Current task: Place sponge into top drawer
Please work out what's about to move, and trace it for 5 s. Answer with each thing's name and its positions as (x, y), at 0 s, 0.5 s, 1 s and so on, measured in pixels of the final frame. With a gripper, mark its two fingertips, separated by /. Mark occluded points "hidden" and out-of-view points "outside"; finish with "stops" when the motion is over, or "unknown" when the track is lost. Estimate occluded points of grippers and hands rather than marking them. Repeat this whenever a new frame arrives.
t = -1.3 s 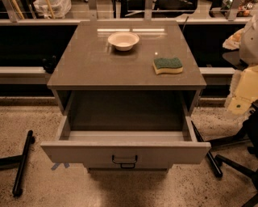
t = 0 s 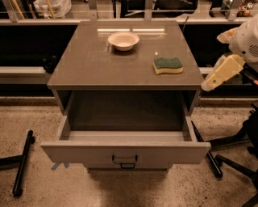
green and yellow sponge: (168, 66) (168, 66) (168, 66) (168, 66) (168, 66) (168, 66) (169, 64) (172, 61) (171, 60) (164, 68) (157, 80)
robot gripper: (204, 87)/(218, 38) (188, 71)/(203, 33) (175, 63)/(190, 32) (169, 67)/(185, 40) (166, 71)/(181, 46) (164, 73)/(176, 51) (165, 71)/(175, 52) (168, 67)/(174, 52) (168, 68)/(172, 51) (162, 76)/(165, 58) (155, 88)/(159, 71)

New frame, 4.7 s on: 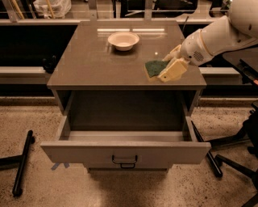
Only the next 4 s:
green and yellow sponge: (161, 70) (155, 85) (149, 100) (145, 111) (146, 114) (147, 116) (147, 116) (148, 117) (149, 123)
robot gripper: (160, 78)/(163, 60) (152, 93)/(156, 76) (145, 108)/(149, 92) (140, 118)/(144, 104) (140, 120)/(145, 107) (141, 122)/(145, 110) (142, 120)/(146, 110) (141, 119)/(147, 108) (137, 121)/(148, 105)

